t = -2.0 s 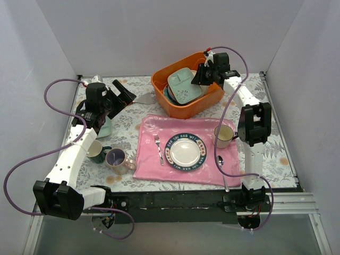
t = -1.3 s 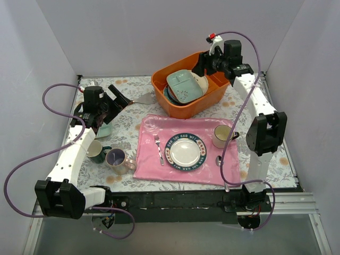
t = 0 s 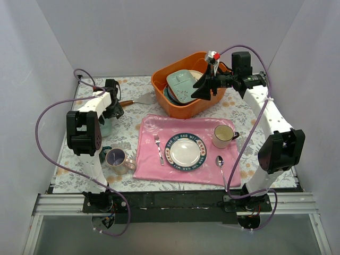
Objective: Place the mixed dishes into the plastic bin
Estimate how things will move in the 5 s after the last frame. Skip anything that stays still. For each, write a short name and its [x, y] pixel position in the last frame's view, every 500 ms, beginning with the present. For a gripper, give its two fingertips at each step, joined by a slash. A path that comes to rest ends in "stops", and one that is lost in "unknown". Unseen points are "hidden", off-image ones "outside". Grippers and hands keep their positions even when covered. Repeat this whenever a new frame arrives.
mint green divided rectangular plate: [91, 128] [91, 128] [91, 128] [91, 128] [92, 127] [97, 118] [104, 105] [122, 87] [154, 87] [171, 85] [180, 86]
robot's left gripper: [103, 124]/[116, 119] [104, 122]/[113, 119] [105, 122]/[111, 120] [106, 122]/[109, 121] [107, 120]/[109, 119] [112, 104]/[113, 104] [118, 93]/[119, 93] [137, 77]/[138, 78] [165, 99]/[165, 99] [178, 100]/[179, 101] [184, 103]/[184, 104]
robot's right gripper: [191, 95]/[193, 87] [191, 98]/[193, 89] [191, 97]/[193, 88] [192, 97]/[193, 88] [192, 98]/[193, 89] [192, 98]/[193, 89] [192, 96]/[193, 87] [192, 81]/[195, 69] [201, 70]/[204, 64] [190, 78]/[200, 75] [183, 82]/[194, 83]

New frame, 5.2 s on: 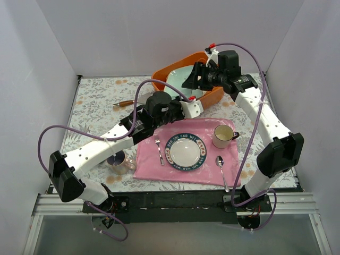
mint green divided rectangular plate: [182, 87] [182, 86] [185, 83] [187, 80] [186, 79] [186, 81] [186, 81] [185, 82] [186, 84] stops
robot's left gripper: [184, 103]/[185, 104] [189, 107]/[189, 108] [179, 87]/[193, 106] [157, 82]/[177, 93] [144, 86]/[164, 89] [141, 89]/[161, 92] [140, 91]/[160, 93] [138, 92]/[158, 92] [136, 93]/[156, 93] [133, 102]/[153, 98] [127, 112]/[145, 104]
robot's right gripper: [183, 85]/[193, 86] [187, 87]/[187, 87] [195, 81]/[195, 81] [195, 74]/[195, 74] [194, 74]/[194, 74] [193, 75]/[193, 75] [193, 76]/[193, 76] [192, 76]/[193, 76] [191, 79]/[195, 78] [189, 76]/[197, 73] [192, 77]/[197, 68]

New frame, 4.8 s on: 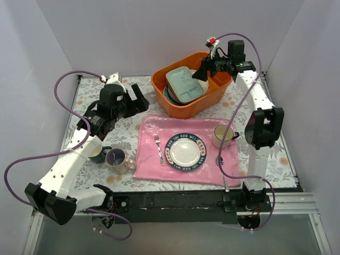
pink mug with purple interior: [119, 161] [119, 161] [119, 161] [119, 161] [119, 161] [119, 161] [119, 161] [119, 161] [119, 160] [119, 159] [128, 146]
robot's left gripper: [129, 108]/[148, 102] [122, 121]/[139, 110] [115, 140]/[129, 124] [112, 151]/[124, 136] [104, 145]/[115, 127] [83, 130]/[97, 111] [73, 129]/[89, 110] [72, 130]/[89, 112] [72, 130]/[89, 112] [72, 130]/[88, 112] [68, 130]/[83, 110]
robot's right gripper: [191, 76]/[198, 69] [191, 93]/[191, 80] [183, 134]/[177, 120] [176, 154]/[167, 140] [152, 163]/[146, 150] [132, 156]/[136, 146] [121, 155]/[129, 147] [121, 152]/[126, 146] [123, 147]/[123, 147] [118, 146]/[118, 146] [124, 135]/[124, 135]

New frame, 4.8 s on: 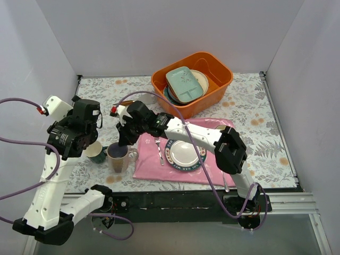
pink mug with purple interior: [120, 157] [144, 122] [168, 86] [184, 64] [184, 70] [184, 74] [182, 73] stops
robot's left gripper: [70, 130]/[85, 111] [66, 127]/[79, 105] [75, 123]/[89, 104] [81, 123]/[95, 105] [82, 125]/[96, 107] [83, 125]/[98, 107] [85, 123]/[100, 106] [86, 123]/[100, 106] [96, 121]/[112, 107] [110, 120]/[126, 108] [116, 121]/[131, 109]
robot's right gripper: [119, 143]/[119, 143] [135, 104]/[135, 104] [167, 66]/[167, 66] [193, 54]/[193, 54] [191, 61]/[191, 61] [190, 65]/[190, 65] [187, 62]/[188, 61] [185, 53]/[189, 52] [182, 52]/[190, 48] [185, 48]/[199, 35] [189, 88]/[198, 71]

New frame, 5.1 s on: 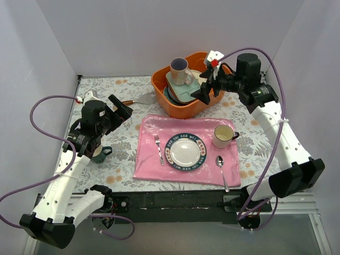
dark green mug with cream interior: [97, 152] [97, 152] [97, 152] [97, 152] [97, 152] [97, 152] [97, 152] [97, 152] [97, 152] [97, 148] [96, 141]
robot's left gripper: [116, 121]/[131, 109] [114, 126]/[127, 112] [109, 127]/[118, 111] [102, 131]/[108, 113] [99, 134]/[104, 116] [95, 139]/[100, 120] [84, 144]/[91, 125] [81, 146]/[85, 137] [85, 144]/[90, 134] [93, 146]/[95, 141] [92, 142]/[93, 141]
robot's right gripper: [191, 94]/[199, 76] [196, 118]/[201, 101] [199, 123]/[203, 106] [199, 123]/[203, 106] [198, 123]/[202, 106] [197, 124]/[200, 106] [196, 125]/[199, 107] [195, 126]/[198, 110] stops

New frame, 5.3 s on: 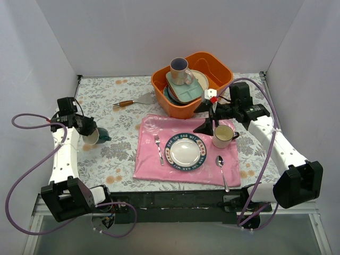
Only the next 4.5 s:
dark green mug with cream interior: [96, 136] [127, 119] [140, 115] [149, 113] [152, 113] [152, 112] [151, 112] [150, 112] [149, 115] [149, 116]
robot's left gripper: [95, 128]/[96, 127] [125, 109]/[125, 108] [144, 105]/[145, 104] [151, 107]/[152, 106] [154, 106]/[155, 105] [154, 104]/[155, 103] [152, 100]/[153, 99] [152, 103]/[153, 102] [150, 108]/[150, 107] [148, 109]/[149, 108]
robot's right gripper: [192, 130]/[193, 112] [178, 128]/[174, 107] [163, 130]/[161, 110] [158, 133]/[158, 115] [158, 124]/[159, 115] [159, 121]/[159, 116] [157, 118]/[158, 113] [158, 119]/[159, 115] [158, 123]/[158, 119] [155, 124]/[156, 114]

